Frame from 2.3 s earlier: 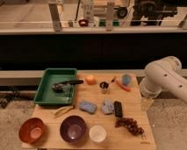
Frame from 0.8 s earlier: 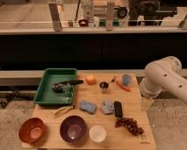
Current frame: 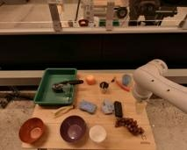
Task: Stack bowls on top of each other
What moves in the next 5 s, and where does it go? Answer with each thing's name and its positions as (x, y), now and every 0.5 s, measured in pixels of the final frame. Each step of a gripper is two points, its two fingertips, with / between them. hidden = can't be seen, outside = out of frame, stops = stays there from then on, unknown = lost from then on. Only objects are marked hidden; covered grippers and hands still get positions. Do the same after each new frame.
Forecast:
robot's right gripper: (138, 112)/(129, 91) (135, 113)/(125, 93) (132, 116)/(120, 95) (127, 116)/(114, 97) (123, 117)/(108, 99) (118, 117)/(103, 101) (116, 117)/(100, 102) (113, 118)/(96, 104) (110, 119)/(92, 106) (106, 119)/(86, 109) (102, 114)/(81, 111)

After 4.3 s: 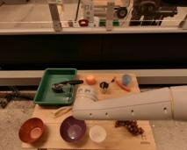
purple bowl: (73, 129) (73, 129) (73, 129) (73, 128) (73, 127) (73, 126) (73, 125) (73, 124) (68, 125) (64, 126) (60, 126)
robot's right gripper: (107, 119)/(88, 108) (104, 117)/(83, 109) (99, 113)/(79, 111) (97, 113)/(78, 118) (94, 116)/(77, 125) (91, 119)/(80, 124) (87, 121)/(85, 122) (85, 118)/(83, 119) (82, 117)/(80, 118) (77, 117)/(75, 118) (71, 119)/(70, 120)

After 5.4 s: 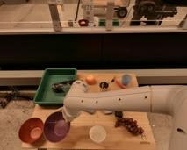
purple bowl: (57, 127) (53, 128) (50, 130) (48, 130) (37, 129) (32, 129) (29, 129) stops
robot's right gripper: (70, 119)/(68, 120) (66, 120)/(65, 121) (63, 122)/(61, 123) (62, 121)/(60, 122) (52, 120)/(50, 121) (46, 119)/(44, 121) (41, 119)/(40, 120) (45, 114)/(34, 122) (48, 111)/(29, 125) (49, 113)/(29, 127) (50, 113)/(30, 128)

